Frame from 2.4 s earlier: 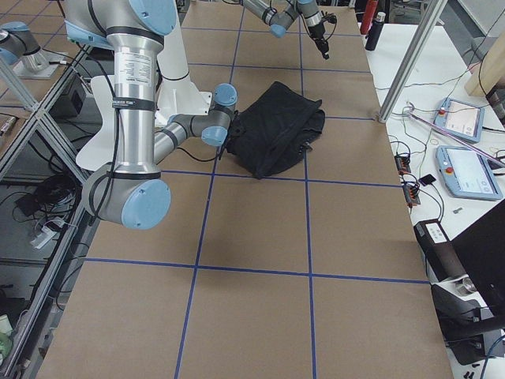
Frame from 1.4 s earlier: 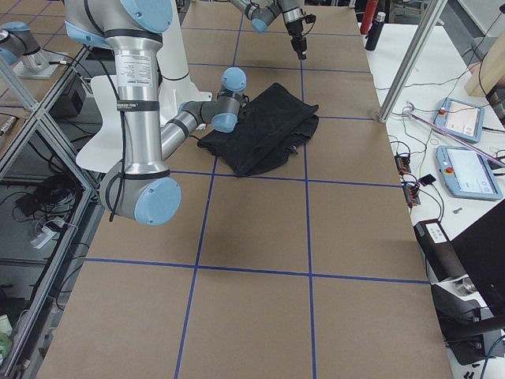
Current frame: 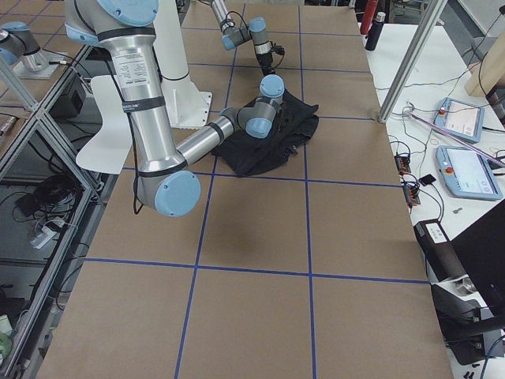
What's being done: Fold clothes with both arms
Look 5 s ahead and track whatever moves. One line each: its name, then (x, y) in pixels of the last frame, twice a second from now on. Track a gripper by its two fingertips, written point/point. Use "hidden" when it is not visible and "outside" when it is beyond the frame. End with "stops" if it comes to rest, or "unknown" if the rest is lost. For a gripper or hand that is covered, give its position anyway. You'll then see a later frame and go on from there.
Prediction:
black T-shirt: (264, 130) (267, 129) (271, 128) (278, 125) (289, 121) (300, 118) stops
robot's left gripper: (270, 86)/(273, 88) (272, 88)/(273, 88) (277, 84)/(277, 84) (302, 77)/(302, 77) (334, 84)/(334, 84) (348, 88)/(348, 88) (348, 81)/(351, 83) (330, 68)/(334, 71) (322, 62)/(325, 66) stops
robot's right gripper: (277, 116)/(262, 129) (278, 117)/(264, 130) (280, 117)/(265, 130) (282, 117)/(267, 130) (285, 116)/(270, 129) (291, 114)/(276, 128) (293, 107)/(279, 121) (278, 101)/(268, 116) (254, 112)/(253, 124) (248, 115)/(251, 121) (248, 118)/(252, 122)

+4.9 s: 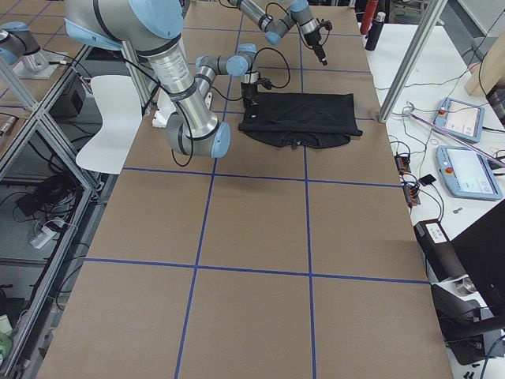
black T-shirt: (301, 118) (301, 118) (299, 119) (295, 121) (292, 122) stops
robot's right gripper: (248, 118)/(253, 122) (248, 120)/(252, 124) (247, 124)/(249, 126) (246, 122)/(246, 122) (236, 133)/(236, 133) (245, 131)/(242, 137) (251, 128)/(242, 137) (252, 131)/(241, 140) (251, 134)/(241, 143) stops

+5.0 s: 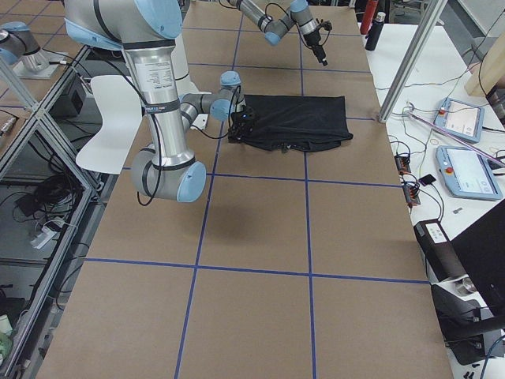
robot's left gripper: (321, 63)/(325, 66) (321, 63)/(325, 66) (317, 62)/(322, 63) (286, 61)/(292, 59) (262, 74)/(268, 72) (245, 85)/(251, 84) (237, 93)/(243, 94) (239, 96)/(242, 96) stops

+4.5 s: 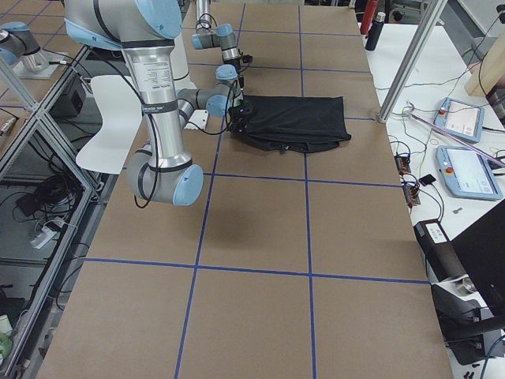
black T-shirt: (290, 122) (288, 121) (286, 120) (287, 118) (295, 117) (303, 115) (306, 116) (306, 118) stops
robot's left gripper: (239, 96)/(242, 96) (239, 96)/(239, 96) (233, 91)/(233, 91) (230, 82)/(230, 82) (262, 72)/(262, 72) (291, 70)/(291, 70) (308, 74)/(308, 74) (323, 78)/(325, 78) (328, 71)/(337, 70) (326, 63)/(332, 62) (322, 53)/(326, 53)
robot's right gripper: (244, 133)/(243, 133) (244, 133)/(243, 133) (243, 132)/(242, 132) (241, 123)/(240, 124) (271, 112)/(271, 113) (304, 110)/(303, 110) (326, 116)/(325, 117) (343, 123)/(337, 128) (349, 116)/(337, 129) (325, 106)/(315, 120) (304, 106)/(303, 109)

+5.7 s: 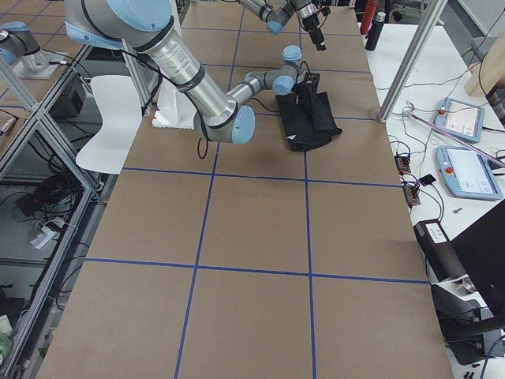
robot's left gripper: (320, 51)/(323, 51) (319, 51)/(323, 51) (318, 49)/(322, 49) (314, 47)/(317, 46) (313, 46)/(316, 45) (314, 42)/(317, 41) (314, 39)/(317, 38) (313, 37)/(316, 37) stops
robot's right gripper: (302, 106)/(302, 106) (306, 106)/(306, 106) (322, 103)/(322, 103) (344, 92)/(344, 92) (333, 85)/(333, 85) (310, 95)/(310, 95) (315, 98)/(315, 98) (334, 92)/(334, 92) (340, 85)/(340, 85) (331, 102)/(331, 102) (325, 117)/(325, 117)

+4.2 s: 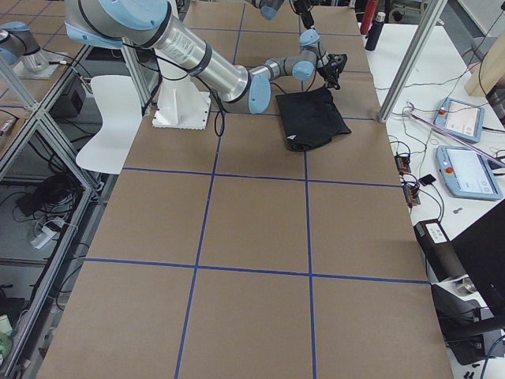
robot's left gripper: (311, 35)/(313, 35) (310, 36)/(313, 35) (310, 36)/(313, 36) (310, 36)/(313, 35) (310, 36)/(313, 35) (310, 33)/(312, 35) (306, 22)/(304, 26) (299, 5)/(295, 11) outside/(285, 3) outside outside
robot's right gripper: (337, 90)/(337, 90) (328, 108)/(328, 108) (327, 118)/(327, 118) (339, 115)/(339, 115) (349, 115)/(349, 115) (345, 143)/(345, 143) (345, 181)/(345, 183) (323, 228)/(330, 247) (307, 255)/(318, 285) (298, 248)/(309, 276) (285, 233)/(295, 259)

